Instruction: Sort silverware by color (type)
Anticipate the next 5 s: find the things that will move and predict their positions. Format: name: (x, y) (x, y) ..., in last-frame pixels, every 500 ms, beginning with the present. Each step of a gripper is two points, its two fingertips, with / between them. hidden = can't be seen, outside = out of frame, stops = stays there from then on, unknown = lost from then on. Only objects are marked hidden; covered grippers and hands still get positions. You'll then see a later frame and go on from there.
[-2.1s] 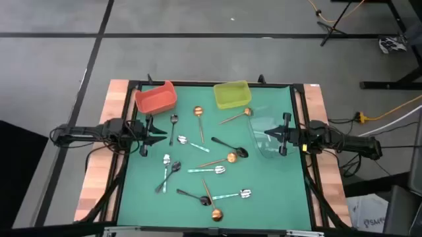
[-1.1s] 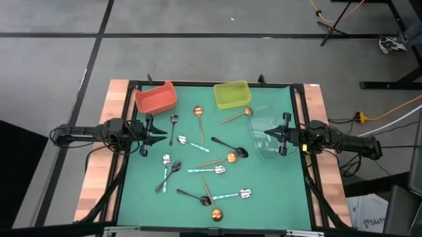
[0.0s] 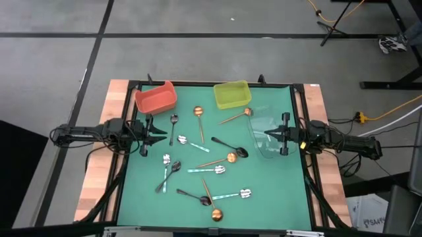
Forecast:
robot's right gripper: (264, 133)/(264, 133) (265, 132)/(265, 132) (269, 128)/(270, 121) (273, 121)/(275, 112) (268, 113)/(271, 104) (252, 98)/(257, 89) (230, 95)/(234, 86) (224, 105)/(226, 97) (225, 115)/(226, 107) (226, 122)/(227, 115) (229, 123)/(229, 115)

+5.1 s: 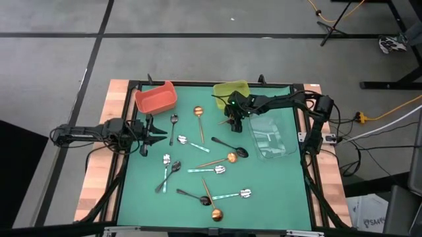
copper spoon: (238, 116) (238, 116) (238, 117) (237, 118) (238, 118) (239, 116) (238, 110) (247, 104) (262, 113) (272, 123) (275, 135)
clear plastic container: (272, 132) (272, 132) (272, 132) (272, 132) (272, 135) (276, 142) stops
robot's right gripper: (229, 123)/(230, 116) (230, 123)/(231, 117) (230, 121)/(230, 120) (230, 121)/(230, 120) (230, 120)/(230, 120) (230, 115)/(230, 115) (231, 108)/(231, 108) (241, 100)/(241, 100) (260, 106)/(260, 106) (266, 122)/(266, 122) (270, 133)/(270, 133)

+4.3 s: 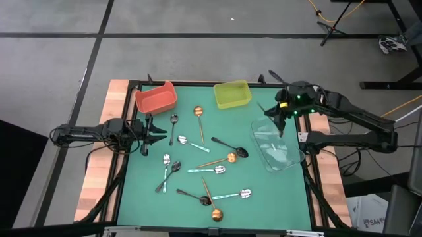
copper spoon: (270, 118) (274, 130) (277, 142) (278, 146) stops
robot's left gripper: (167, 133)/(167, 136) (167, 133)/(167, 136) (167, 133)/(167, 136) (167, 133)/(167, 136) (167, 133)/(167, 136) (167, 133)/(167, 136) (167, 133)/(167, 136) (167, 133)/(167, 136) (167, 133)/(167, 136) (164, 123)/(164, 126) (158, 112)/(158, 115)
robot's right gripper: (266, 115)/(266, 115) (267, 130)/(267, 130) (272, 138)/(272, 138) (274, 139)/(274, 139) (271, 142)/(271, 142) (270, 142)/(270, 142) (271, 141)/(271, 141) (271, 142)/(272, 140) (271, 142)/(272, 140) (270, 143)/(272, 141) (267, 140)/(268, 138)

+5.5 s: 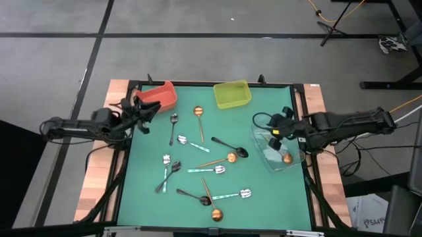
black spoon: (173, 128) (173, 128) (173, 128) (173, 128) (173, 128) (173, 128) (174, 128) (174, 128) (174, 128) (175, 126) (177, 119)
robot's left gripper: (161, 102)/(161, 105) (170, 101)/(172, 103) (174, 113)/(176, 115) (174, 120)/(176, 122) (174, 127)/(176, 128) (173, 129)/(176, 130) (173, 129)/(175, 131) (174, 130)/(174, 130) (174, 129)/(174, 129) (175, 127)/(175, 127) (178, 123)/(178, 123)
robot's right gripper: (265, 127)/(266, 125) (256, 119)/(257, 116) (255, 119)/(256, 116) (254, 123)/(255, 119) stops

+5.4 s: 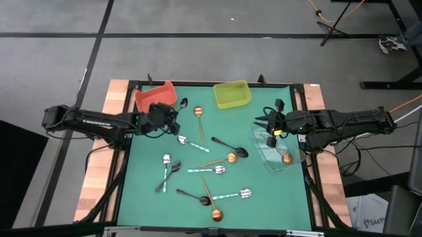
black spoon: (178, 113) (171, 95) (157, 92) (154, 94) (155, 96) (156, 98) (158, 99) stops
robot's left gripper: (178, 112)/(178, 112) (171, 94)/(172, 94) (156, 93)/(156, 93) (153, 96)/(153, 96) (155, 95)/(155, 96) (156, 98)/(156, 98) (156, 99)/(157, 99) (156, 99)/(157, 100) (156, 99)/(157, 100) (156, 97)/(157, 98) (156, 91)/(157, 92)

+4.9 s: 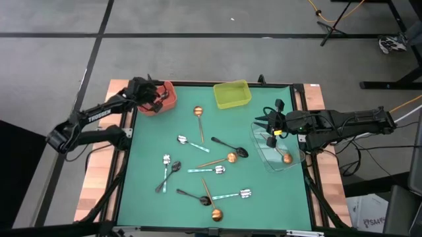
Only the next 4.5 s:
silver spoon with teal handle: (191, 144) (191, 144) (191, 144) (191, 144) (191, 144) (191, 144) (191, 144) (192, 145) (202, 142) (221, 120)
robot's left gripper: (155, 93)/(156, 94) (169, 93)/(170, 94) (184, 113)/(184, 114) (189, 116)/(190, 120) (205, 129)/(205, 135) (203, 137)/(202, 142) (195, 142)/(195, 147) (194, 144)/(194, 146) (201, 144)/(200, 144) (225, 120)/(225, 121)

